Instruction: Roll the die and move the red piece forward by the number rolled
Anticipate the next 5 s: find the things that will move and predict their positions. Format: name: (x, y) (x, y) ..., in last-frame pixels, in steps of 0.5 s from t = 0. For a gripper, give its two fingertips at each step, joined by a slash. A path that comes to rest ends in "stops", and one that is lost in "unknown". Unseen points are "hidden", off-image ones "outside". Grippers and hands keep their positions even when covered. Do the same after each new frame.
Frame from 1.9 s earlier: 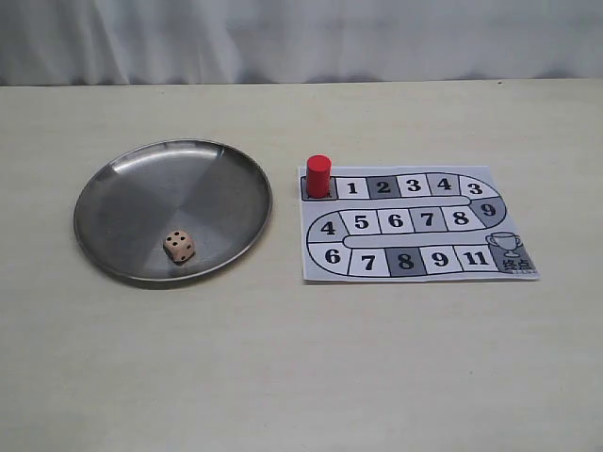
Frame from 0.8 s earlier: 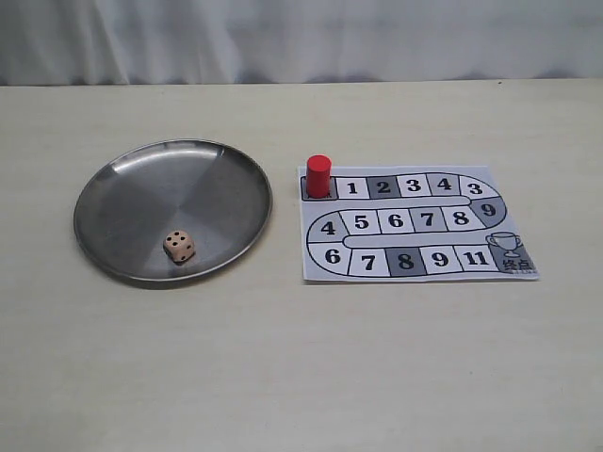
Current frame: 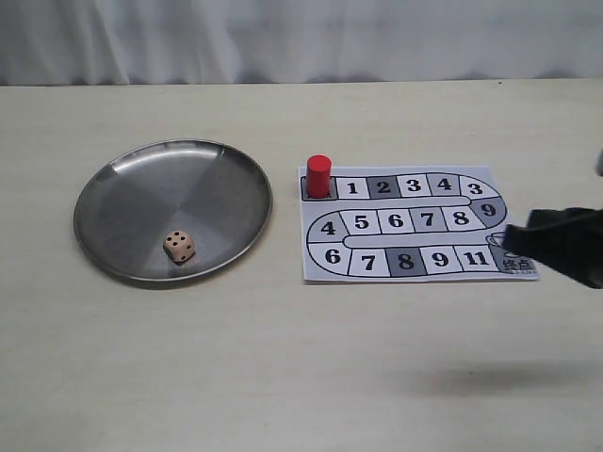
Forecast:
wooden die: (179, 247) (179, 247) (179, 247) hidden hidden (345, 160) (381, 225) (384, 248) stops
robot's right gripper: (537, 219)/(542, 220) (314, 208)/(347, 199) (164, 238)/(209, 210) (165, 254)/(193, 234) (211, 171)/(237, 154) (346, 168)/(372, 158) (350, 208)/(388, 189) (353, 159)/(390, 142) (406, 244)/(409, 242) (401, 264)/(404, 262) (401, 264)/(404, 262)

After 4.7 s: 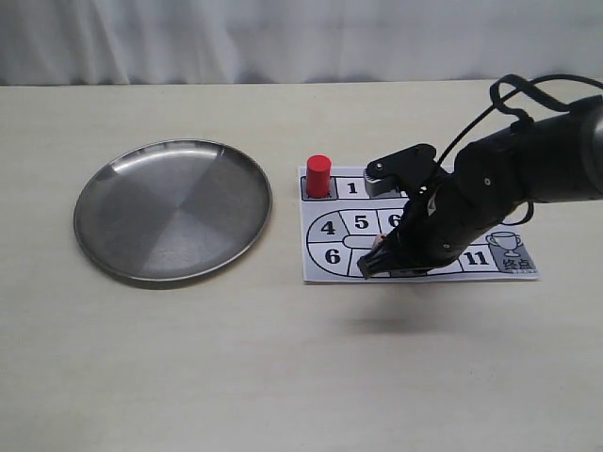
red cylinder game piece: (318, 176) (318, 176) (318, 176) (318, 176) (318, 176) (321, 176) (326, 164) (343, 130) (358, 168) (375, 132) (388, 121)
robot's right gripper: (401, 264)/(404, 262) (394, 253)/(411, 247) (347, 155)/(400, 135) (323, 155)/(371, 137) (310, 166)/(356, 149) (300, 171)/(344, 155) (308, 175)/(331, 166) (322, 96)/(348, 88) (341, 166)/(364, 158) (344, 133)/(370, 124) (369, 180)/(393, 171)

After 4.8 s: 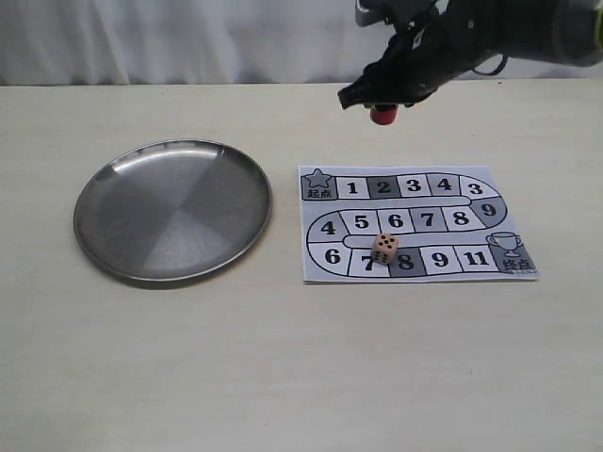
red cylinder game piece: (385, 105) (391, 146) (424, 114) (422, 162) (434, 131) (449, 95) (443, 175) (460, 129) (480, 160) (480, 176) (480, 177)
robot's right gripper: (363, 99)/(390, 89) (370, 176)/(393, 167) (401, 80)/(430, 71) (402, 179)/(426, 172) (403, 157)/(429, 150) (434, 86)/(463, 79) (424, 177)/(449, 171) (436, 140)/(463, 134) (470, 148)/(498, 143) (454, 184)/(491, 178) (539, 0)/outside

